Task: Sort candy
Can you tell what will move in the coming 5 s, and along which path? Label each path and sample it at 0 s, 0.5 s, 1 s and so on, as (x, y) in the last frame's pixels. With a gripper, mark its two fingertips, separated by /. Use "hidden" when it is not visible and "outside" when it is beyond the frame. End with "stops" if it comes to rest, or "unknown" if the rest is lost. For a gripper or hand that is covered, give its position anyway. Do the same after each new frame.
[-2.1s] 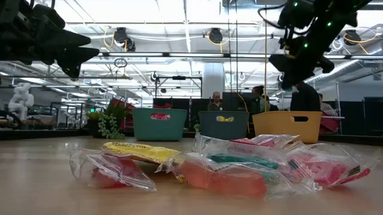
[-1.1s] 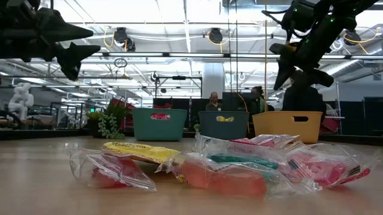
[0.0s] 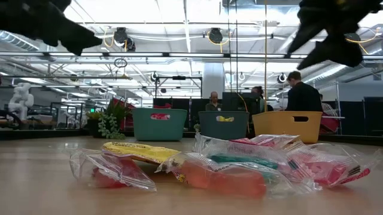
yellow wrapped candy: (142, 153) (142, 153) (143, 155) (149, 152) (164, 105) (182, 71) (211, 93) hidden hidden hidden hidden
red gummy in clear wrapper: (110, 171) (110, 171) (109, 171) (103, 172) (101, 173) stops
robot's left gripper: (102, 42)/(94, 36) (129, 54)/(119, 48) (157, 96)/(146, 90) (150, 189)/(137, 197) (143, 109)/(141, 109) (182, 76)/(182, 76) (210, 91)/(210, 91) (214, 96)/(216, 96) (212, 81)/(214, 79) (192, 62)/(195, 59) (171, 14)/(173, 6)
robot's right gripper: (287, 54)/(296, 68) (375, 83)/(364, 97) outside/(365, 86) outside/(360, 81) outside/(359, 80) (328, 52)/(319, 66) (287, 52)/(290, 65) (270, 60)/(277, 72) (269, 61)/(276, 72) (282, 67)/(285, 79) (285, 68)/(285, 78)

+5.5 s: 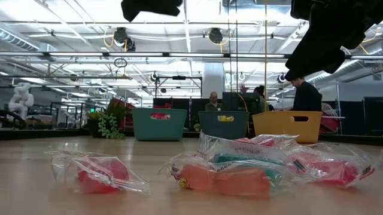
red wrapped candy: (242, 143) (242, 143) (242, 143) (217, 110) (187, 68) (164, 76) hidden hidden hidden hidden hidden
robot's left gripper: (177, 11)/(179, 2) (188, 37)/(193, 25) (222, 119)/(231, 117) (218, 145)/(218, 145) (190, 43)/(190, 43) (163, 79)/(164, 79) (157, 84)/(160, 83) (155, 84)/(159, 84) (166, 69)/(168, 67) (176, 45)/(176, 43) (202, 24)/(202, 17)
robot's right gripper: (286, 68)/(286, 78) (292, 69)/(290, 80) (292, 69)/(290, 80) (292, 69)/(290, 80) (291, 68)/(289, 79) (286, 66)/(286, 78) (275, 72)/(278, 82) (270, 74)/(275, 84) (270, 73)/(274, 83) (270, 73)/(274, 83) (281, 75)/(282, 87)

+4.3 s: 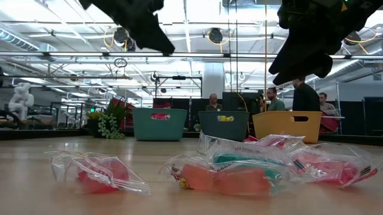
red wrapped candy: (255, 142) (255, 142) (255, 142) (255, 142) (255, 143) (229, 104) (189, 80) (166, 82) hidden hidden hidden
pink gummy in clear wrapper: (279, 146) (279, 146) (279, 146) (279, 146) (281, 146) (284, 151) (286, 154) stops
robot's left gripper: (173, 53)/(173, 50) (193, 27)/(193, 20) (221, 16)/(222, 7) (239, 70)/(241, 67) (253, 177)/(256, 182) (235, 116)/(235, 116) (190, 66)/(190, 66) (161, 94)/(161, 94) (154, 98)/(157, 98) (164, 81)/(167, 80) (158, 52)/(160, 48)
robot's right gripper: (270, 73)/(274, 83) (278, 75)/(280, 86) (287, 74)/(287, 86) (298, 69)/(296, 83) (309, 66)/(305, 82) (310, 64)/(306, 81) (299, 64)/(298, 80) (282, 66)/(285, 79) (268, 73)/(273, 83) (265, 75)/(271, 84) (264, 71)/(268, 81)

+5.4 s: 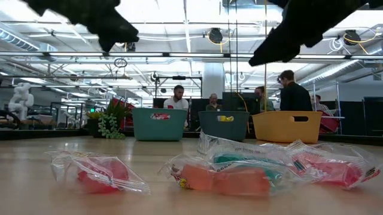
pink gummy in clear wrapper: (286, 154) (286, 154) (268, 150) (251, 115) (239, 68) (267, 80) (283, 109) hidden hidden hidden hidden
robot's left gripper: (139, 39)/(138, 33) (122, 65)/(120, 59) (112, 53)/(107, 47) (89, 26)/(81, 19) (90, 31)/(82, 25) stops
robot's right gripper: (255, 55)/(250, 63) (277, 133)/(257, 130) (266, 160)/(264, 159) (257, 129)/(256, 129) (233, 59)/(233, 59) (267, 80)/(267, 80) (279, 93)/(284, 93) (274, 92)/(283, 90) (237, 32)/(234, 44) (245, 25)/(236, 42) (291, 97)/(303, 112)

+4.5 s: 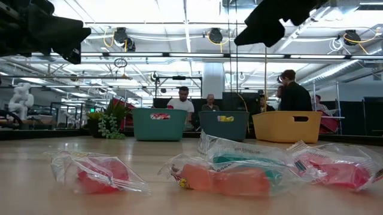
pink gummy in clear wrapper: (337, 167) (337, 167) (343, 160) (333, 117) (279, 61) (277, 85) hidden hidden hidden hidden hidden
robot's right gripper: (245, 25)/(236, 42) (291, 97)/(303, 112) (325, 177)/(348, 177) (336, 119)/(336, 120) (273, 47)/(273, 47) (270, 84)/(270, 84) (279, 96)/(284, 95) (270, 96)/(276, 97) (248, 66)/(246, 72) (251, 32)/(246, 41) (256, 69)/(250, 81)

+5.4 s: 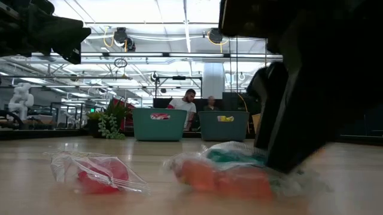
teal gummy in clear wrapper: (253, 165) (230, 135) (223, 69) (267, 82) (285, 109) hidden hidden hidden hidden hidden hidden
orange gummy in clear wrapper: (227, 179) (237, 168) (241, 162) (241, 162) (241, 162) (241, 162) (241, 162) (241, 162) (239, 157) (232, 128) (233, 104)
robot's right gripper: (267, 159)/(256, 159) (246, 142)/(246, 142) (229, 72)/(229, 72) (268, 86)/(268, 86) (278, 109)/(285, 109) (276, 108)/(288, 104) (257, 89)/(258, 97) (287, 74)/(258, 82) (277, 89)/(224, 100) (224, 192)/(210, 185) (187, 63)/(187, 64)

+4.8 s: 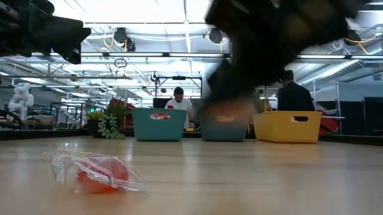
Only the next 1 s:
orange gummy in clear wrapper: (227, 111) (241, 94) (254, 76)
robot's right gripper: (196, 113)/(195, 114) (206, 60)/(207, 61) (243, 81)/(243, 81)

